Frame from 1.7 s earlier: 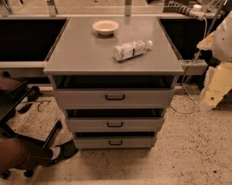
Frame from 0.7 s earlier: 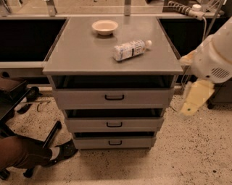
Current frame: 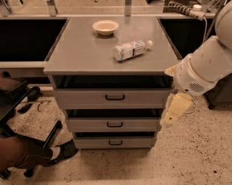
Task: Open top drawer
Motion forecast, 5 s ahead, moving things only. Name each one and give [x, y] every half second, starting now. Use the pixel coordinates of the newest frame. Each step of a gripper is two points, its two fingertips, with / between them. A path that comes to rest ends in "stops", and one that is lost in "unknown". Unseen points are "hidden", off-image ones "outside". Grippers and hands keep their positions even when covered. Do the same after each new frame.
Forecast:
robot gripper with yellow fingers: [164, 125]/[165, 72] [158, 129]/[160, 79] [151, 132]/[156, 86] [145, 132]/[152, 89] [139, 125]/[149, 85] [136, 120]/[146, 82] [133, 116]/[142, 80] [131, 116]/[140, 81] [132, 119]/[140, 83] [133, 121]/[141, 85] [134, 124]/[141, 87]

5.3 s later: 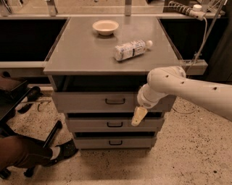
grey drawer with black handle: [114, 78] [114, 78] [114, 80] [114, 80] [114, 81] [114, 82] [114, 83] [115, 87] [115, 87] [115, 90] [115, 97]
robot gripper with yellow fingers: [134, 125]/[141, 87] [135, 125]/[141, 88] [135, 128]/[141, 90] [135, 128]/[140, 90] [136, 130]/[140, 92] [136, 131]/[139, 93] [136, 133]/[139, 94] [137, 138]/[138, 99] [137, 139]/[139, 100] [137, 142]/[140, 103] [137, 150]/[141, 109]

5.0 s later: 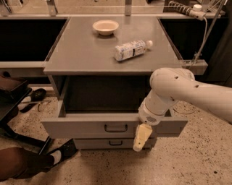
grey drawer with black handle: [115, 97] [115, 99] [115, 99] [115, 103] [115, 110] [115, 111] [115, 112] [115, 117] [115, 123] stops
robot gripper with yellow fingers: [137, 150]/[141, 109] [137, 157]/[141, 113] [135, 162]/[141, 115] [135, 171]/[140, 121] [135, 183]/[140, 130] [134, 183]/[139, 131] [134, 184]/[138, 132] [135, 184]/[138, 138] [136, 184]/[138, 145] stops

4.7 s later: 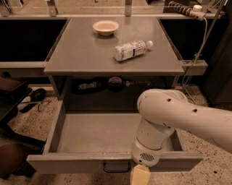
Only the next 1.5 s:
grey drawer with black handle: [115, 123] [115, 125] [115, 126] [115, 130]
robot gripper with yellow fingers: [136, 184]/[138, 144] [137, 184]/[139, 147] [138, 184]/[140, 149] [140, 184]/[141, 155]

